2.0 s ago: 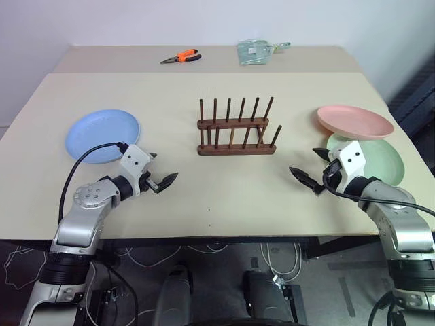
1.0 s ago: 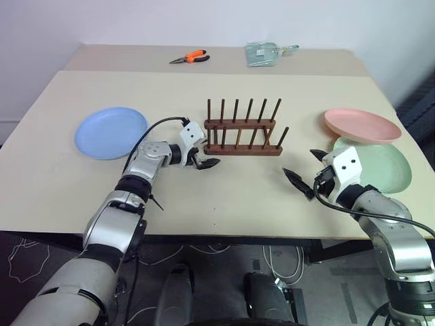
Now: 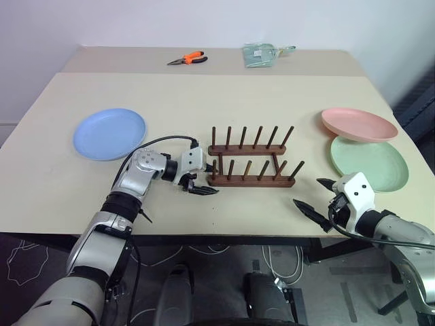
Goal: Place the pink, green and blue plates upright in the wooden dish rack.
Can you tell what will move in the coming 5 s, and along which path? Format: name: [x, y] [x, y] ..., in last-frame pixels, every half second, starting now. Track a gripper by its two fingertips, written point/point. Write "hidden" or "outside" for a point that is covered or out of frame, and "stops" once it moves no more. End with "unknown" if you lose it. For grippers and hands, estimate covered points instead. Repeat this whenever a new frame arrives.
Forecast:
wooden dish rack: [253, 161] [246, 156] [251, 146] [247, 134] [247, 133] [245, 132] [248, 132] [249, 132] [249, 132] [251, 132] [247, 132]
pink plate: [360, 125] [349, 123] [356, 128] [351, 126] [351, 125] [352, 122] [332, 61] [306, 70] [294, 97] [290, 107] [285, 107]
green plate: [369, 162] [360, 160] [366, 164] [361, 162] [362, 162] [362, 161] [366, 162] [367, 162] [368, 162] [370, 162] [369, 159]
left gripper: [220, 191]/[218, 170] [206, 185]/[203, 170] [223, 173]/[219, 168] [218, 158]/[215, 155] [223, 172]/[220, 170] [247, 177]/[245, 175] [225, 168]/[223, 166] [219, 165]/[217, 163] [218, 165]/[216, 162] [219, 166]/[217, 164] [236, 173]/[234, 171]
right gripper: [293, 199]/[316, 179] [285, 192]/[297, 182] [277, 170]/[282, 167] [275, 160]/[281, 156] [331, 139]/[347, 124] [343, 137]/[347, 130] [320, 92]/[330, 87] [302, 86]/[315, 82] [297, 94]/[315, 87] [344, 110]/[376, 103] [330, 171]/[350, 158]

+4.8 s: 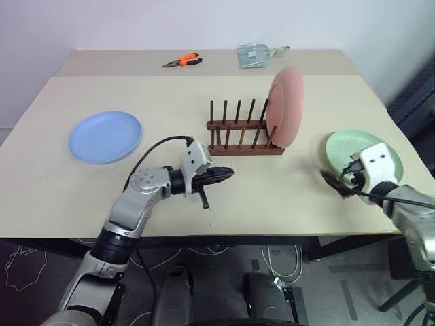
green plate: [364, 159] [376, 159] [322, 58] [278, 43] [250, 85] [254, 103] [257, 106] [256, 106] [255, 106] [254, 105] hidden
blue plate: [105, 137] [107, 137] [104, 137] [104, 137] [105, 136] [105, 136] [106, 135] [106, 134] [144, 115] [197, 86] [205, 59]
left gripper: [235, 172]/[232, 170] [238, 176]/[236, 173] [209, 167]/[207, 165] [197, 165]/[195, 163] [197, 166]/[195, 164] [196, 164]/[182, 151] [128, 148]/[113, 139] [87, 148]/[79, 145] [118, 123]/[113, 119] [157, 78]/[156, 73] [133, 93]/[119, 88]
right gripper: [321, 171]/[349, 156] [344, 171]/[352, 162] [313, 54]/[324, 52] [276, 33]/[286, 33] [243, 67]/[251, 67] [252, 58]/[278, 48] [219, 112]/[239, 79] [195, 158]/[203, 116] [197, 156]/[203, 118] [199, 145]/[200, 120] [195, 103]/[204, 90]

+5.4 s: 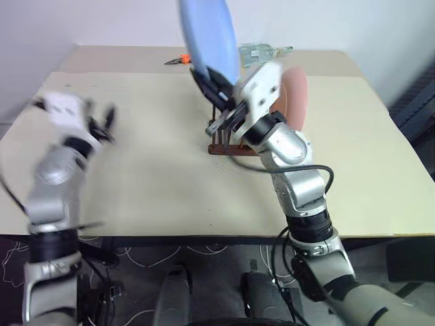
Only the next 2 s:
blue plate: [211, 37] [210, 68] [217, 95] [222, 106] [220, 106]
left gripper: [114, 105]/[90, 101] [169, 155]/[154, 146] [180, 162]/[166, 152] [182, 164]/[169, 153] [176, 166]/[163, 155]
right gripper: [191, 69]/[207, 66] [200, 72]/[215, 73] [204, 75]/[221, 78] [210, 72]/[236, 57] [275, 123]/[302, 102]

